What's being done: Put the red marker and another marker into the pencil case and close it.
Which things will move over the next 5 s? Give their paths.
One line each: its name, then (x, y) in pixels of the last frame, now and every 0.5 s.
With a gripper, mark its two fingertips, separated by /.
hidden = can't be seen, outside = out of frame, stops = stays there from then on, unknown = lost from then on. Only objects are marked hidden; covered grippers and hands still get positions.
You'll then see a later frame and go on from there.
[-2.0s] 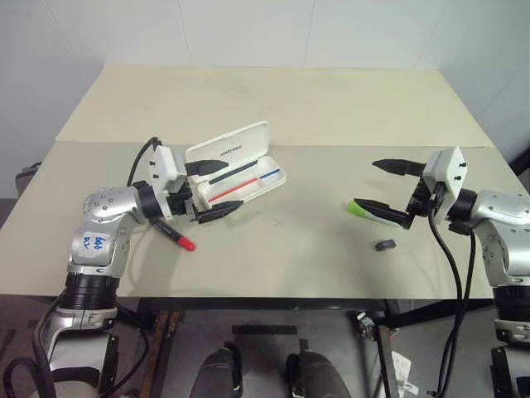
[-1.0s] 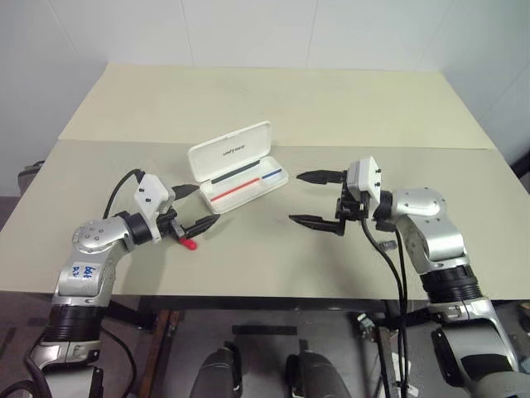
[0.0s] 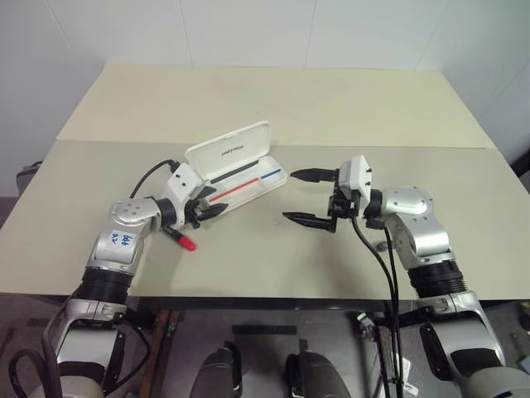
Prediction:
white pencil case: (236, 168) (236, 168) (235, 165) (233, 164) (249, 171) (276, 187) (278, 199) (277, 205) stops
left gripper: (217, 190)/(229, 205) (223, 194)/(233, 210) (230, 200)/(235, 208) (230, 201)/(234, 207) (238, 207)/(242, 215) (257, 221)/(260, 229) (253, 231)/(257, 239) (250, 235)/(251, 243) (244, 227)/(245, 249) (233, 216)/(235, 253) (197, 202)/(204, 245)
right gripper: (290, 174)/(282, 213) (288, 172)/(280, 211) (287, 169)/(278, 209) (287, 167)/(277, 207) (298, 167)/(289, 206) (340, 184)/(331, 222) (341, 185)/(330, 223) (338, 179)/(325, 217) (335, 179)/(324, 218) (332, 180)/(321, 218) (328, 180)/(318, 218)

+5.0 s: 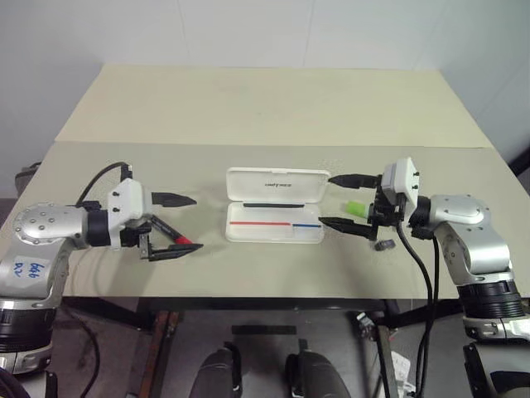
black marker with red cap: (171, 232) (171, 232) (171, 232) (171, 232) (171, 232) (169, 235) (174, 234) (195, 222) (226, 210) (250, 210) (263, 200)
left gripper: (197, 202)/(204, 245) (172, 212)/(186, 250) (150, 221)/(158, 262) (171, 222)/(166, 260) (184, 222)/(179, 258) (191, 235)/(188, 252) (198, 236)/(198, 247) (219, 222)/(220, 233) (250, 208)/(251, 220) (273, 206)/(276, 217) (287, 195)/(289, 206)
right gripper: (328, 180)/(318, 218) (314, 184)/(308, 224) (311, 184)/(305, 224) (309, 184)/(301, 223) (316, 185)/(306, 225) (315, 187)/(305, 226) (314, 186)/(304, 225) (313, 187)/(304, 227) (316, 193)/(307, 233) (318, 197)/(309, 237) (320, 198)/(311, 239)

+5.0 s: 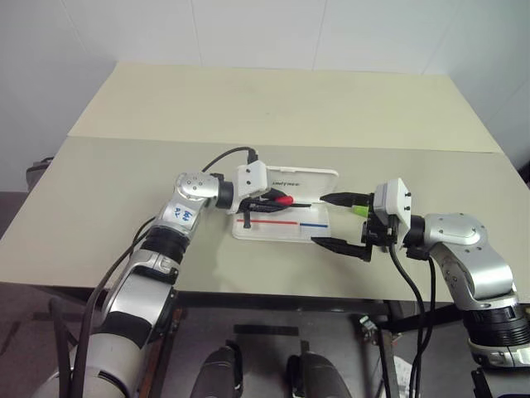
black marker with red cap: (263, 200) (279, 205) (273, 210) (272, 208) (272, 208) (272, 208) stops
green highlighter: (375, 213) (375, 213) (375, 213) (375, 213) (375, 213) (375, 213) (375, 213) (375, 213) (375, 213) (372, 215) (364, 201)
left gripper: (287, 195)/(289, 206) (301, 201)/(302, 213) (297, 197)/(301, 220) (297, 195)/(299, 231) (283, 199)/(285, 237) (263, 191)/(268, 232) (265, 183)/(273, 225) (265, 177)/(276, 219) (258, 183)/(267, 227) (254, 182)/(263, 227) (241, 195)/(246, 240)
right gripper: (320, 198)/(311, 239) (319, 198)/(309, 238) (319, 197)/(309, 236) (319, 195)/(308, 234) (334, 190)/(323, 227) (359, 188)/(350, 222) (370, 195)/(362, 226) (378, 201)/(370, 229) (371, 204)/(364, 226) (371, 207)/(365, 220) (361, 192)/(356, 206)

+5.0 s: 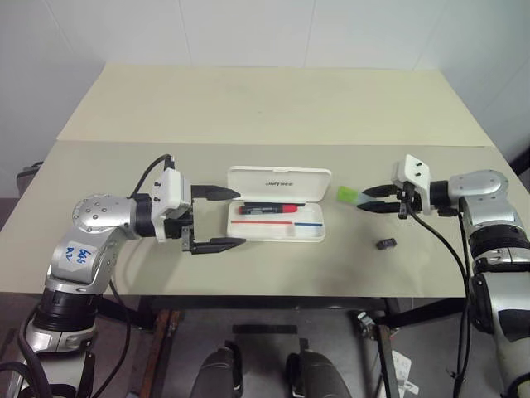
green highlighter: (364, 201) (330, 231) (283, 235) (263, 228) (252, 226) (257, 227) (259, 229) stops
left gripper: (241, 195)/(246, 240) (240, 196)/(245, 241) (227, 199)/(231, 244) (218, 201)/(223, 246) (217, 200)/(223, 244) (216, 199)/(224, 242) (215, 198)/(223, 241) (215, 197)/(223, 240) (228, 195)/(235, 239) (262, 188)/(267, 231) (272, 187)/(279, 229)
right gripper: (361, 192)/(356, 206) (327, 222)/(325, 240) (281, 227)/(277, 245) (258, 221)/(256, 237) (247, 218)/(245, 235) (250, 218)/(250, 235) (249, 211)/(251, 237) (247, 201)/(251, 239) (295, 214)/(302, 253) (361, 201)/(360, 235) (374, 206)/(375, 241)

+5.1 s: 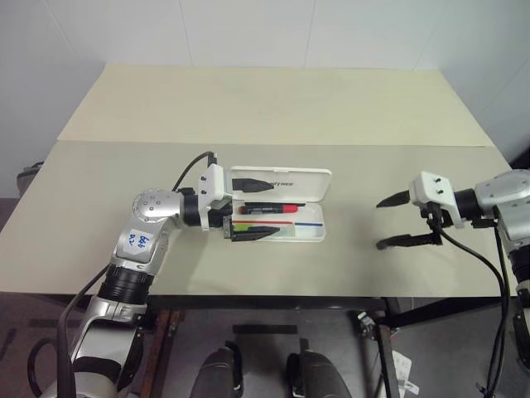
small dark eraser: (385, 245) (385, 245) (383, 243) (376, 235) (361, 223) (328, 221) (309, 230) (303, 228) stops
left gripper: (274, 187)/(281, 229) (272, 187)/(278, 230) (270, 186)/(277, 229) (264, 188)/(272, 230) (256, 193)/(263, 234) (254, 194)/(261, 235) (251, 199)/(258, 241) (250, 198)/(258, 240) (248, 197)/(256, 239) (235, 197)/(244, 239) (214, 184)/(228, 223)
right gripper: (376, 206)/(378, 242) (378, 221)/(385, 254) (380, 230)/(385, 253) (376, 231)/(377, 240) (362, 218)/(362, 229) (328, 215)/(328, 227) (309, 224)/(308, 236) (303, 218)/(304, 237) (302, 208)/(306, 243) (317, 205)/(323, 241) (329, 189)/(331, 226)

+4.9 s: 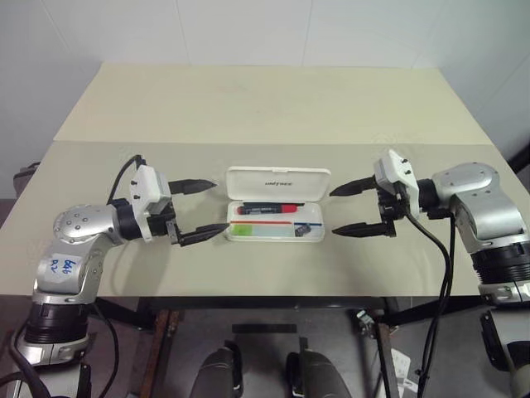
white pencil case: (277, 205) (277, 205) (277, 205) (277, 205) (277, 205) (278, 205) (276, 215) (277, 220) stops
left gripper: (217, 184)/(230, 225) (203, 182)/(219, 218) (200, 181)/(217, 215) (212, 194)/(214, 199) (204, 146)/(205, 150) (229, 157)/(230, 161) (247, 180)/(248, 184) (252, 213)/(253, 217) (263, 222)/(264, 226) (263, 219)/(264, 224) (255, 186)/(260, 204)
right gripper: (329, 195)/(331, 231) (332, 166)/(329, 205) (321, 166)/(316, 206) (321, 166)/(315, 207) (321, 163)/(314, 205) (320, 162)/(311, 202) (319, 159)/(311, 199) stops

